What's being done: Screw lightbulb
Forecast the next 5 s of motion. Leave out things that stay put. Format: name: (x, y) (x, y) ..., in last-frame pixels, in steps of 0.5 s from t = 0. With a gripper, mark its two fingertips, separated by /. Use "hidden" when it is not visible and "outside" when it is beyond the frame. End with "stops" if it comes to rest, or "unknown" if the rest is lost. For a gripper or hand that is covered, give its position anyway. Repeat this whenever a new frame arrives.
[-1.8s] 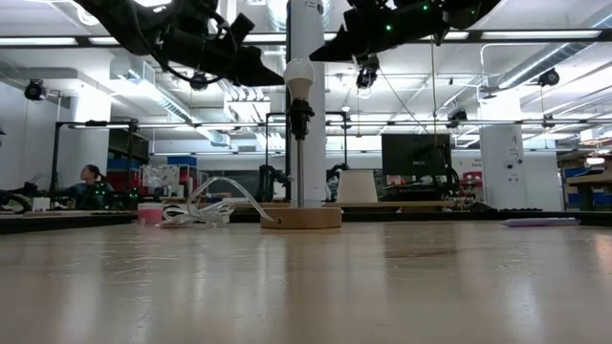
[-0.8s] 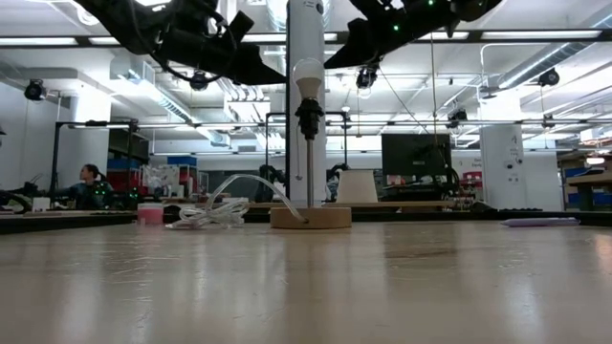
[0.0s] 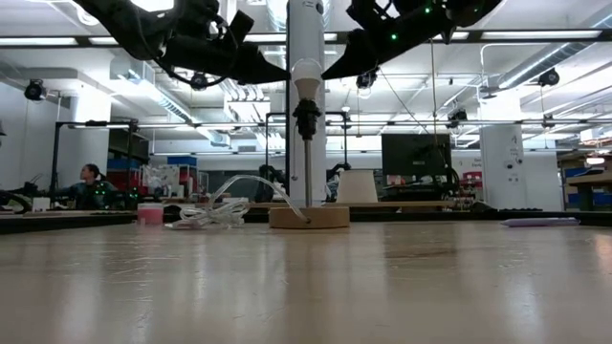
robot's left gripper: (292, 75)/(292, 75) (291, 69)/(291, 69) (285, 77)/(285, 77) (287, 75)/(287, 75) (292, 65)/(292, 65) (284, 79)/(284, 79) (293, 77)/(293, 77) (292, 76)/(292, 76) (289, 80)/(289, 80) (292, 75)/(292, 75) (294, 61)/(294, 61)
robot's right gripper: (322, 78)/(322, 78) (327, 84)/(327, 84) (322, 72)/(322, 72) (318, 73)/(318, 73) (322, 77)/(322, 77) (330, 68)/(330, 68) (323, 73)/(323, 73) (328, 78)/(328, 78) (325, 74)/(325, 74) stops

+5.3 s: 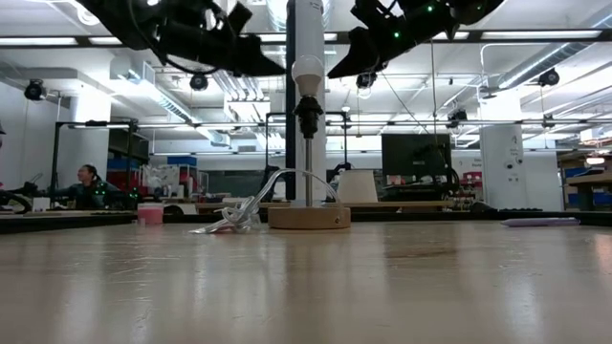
robot's left gripper: (286, 68)/(286, 68) (292, 80)/(292, 80) (291, 83)/(291, 83) (291, 76)/(291, 76) (293, 74)/(293, 74) (292, 49)/(292, 49) (289, 71)/(289, 71) (294, 66)/(294, 66) (293, 68)/(293, 68) (291, 72)/(291, 72) (296, 89)/(296, 89)
robot's right gripper: (329, 74)/(329, 74) (324, 71)/(324, 71) (327, 78)/(327, 78) (324, 63)/(324, 63) (324, 71)/(324, 71) (330, 72)/(330, 72) (322, 74)/(322, 74) (323, 76)/(323, 76) (330, 85)/(330, 85) (331, 91)/(331, 91) (318, 100)/(322, 102)

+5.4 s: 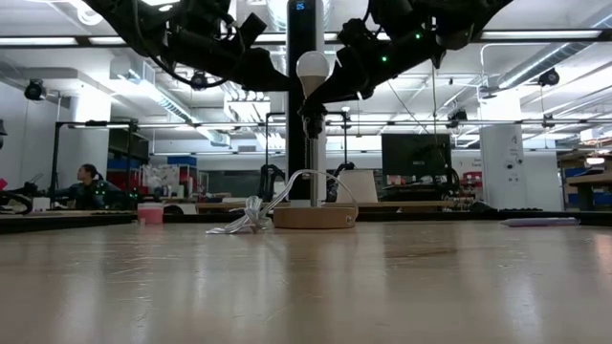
white light bulb: (313, 75) (311, 74) (310, 72) (309, 70) (327, 85) (357, 122) (378, 157) (386, 178) (394, 200) (402, 209) (410, 209)
robot's left gripper: (297, 88)/(297, 88) (298, 90)/(298, 90) (302, 94)/(302, 94) (302, 93)/(302, 93) (299, 89)/(299, 89) (292, 81)/(292, 81) (287, 77)/(287, 77) (287, 77)/(287, 77) (287, 79)/(287, 79) (269, 64)/(269, 64) (220, 32)/(220, 32)
robot's right gripper: (313, 99)/(318, 101) (309, 88)/(315, 90) (309, 86)/(313, 87) (310, 82)/(313, 83) (324, 78)/(328, 78) (361, 125)/(364, 124) (399, 178)/(401, 176) (408, 212)/(410, 209) (406, 216)/(408, 211) (395, 188)/(399, 185) (343, 97)/(346, 101)

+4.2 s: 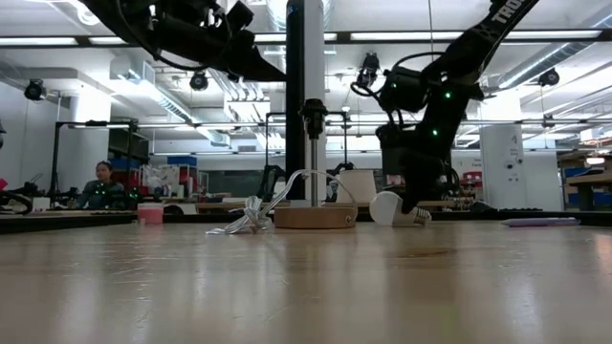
white light bulb: (398, 209) (405, 209) (413, 209) (410, 209) (400, 210) (399, 210) (404, 210) (411, 209) (398, 210) (398, 210) (411, 209)
robot's left gripper: (285, 79)/(285, 79) (254, 51)/(254, 51) (192, 39)/(192, 39) (162, 55)/(162, 55) (153, 46)/(153, 46) (159, 76)/(159, 76) (166, 95)/(166, 95) (171, 123)/(171, 123) (171, 144)/(171, 144) (170, 158)/(170, 158) (169, 168)/(169, 168)
robot's right gripper: (407, 212)/(409, 207) (371, 152)/(376, 152) (351, 83)/(353, 88) (396, 60)/(394, 67) (445, 50)/(436, 59) (490, 45)/(474, 55) (522, 35)/(494, 45) (515, 45)/(489, 55) stops

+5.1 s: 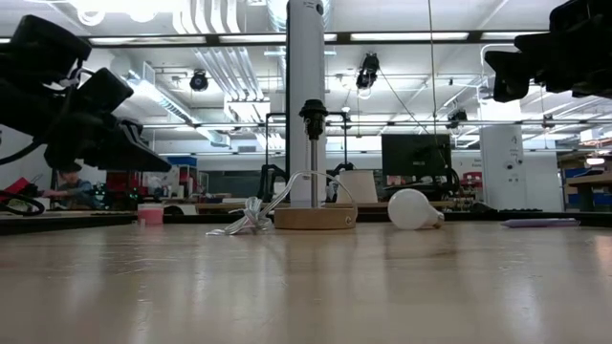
white light bulb: (413, 209) (404, 209) (398, 210) (401, 210) (404, 209) (407, 209) (409, 209) (410, 209) (409, 209) (401, 210) (400, 210)
robot's left gripper: (169, 169)/(169, 169) (168, 176)/(168, 176) (166, 181)/(166, 181) stops

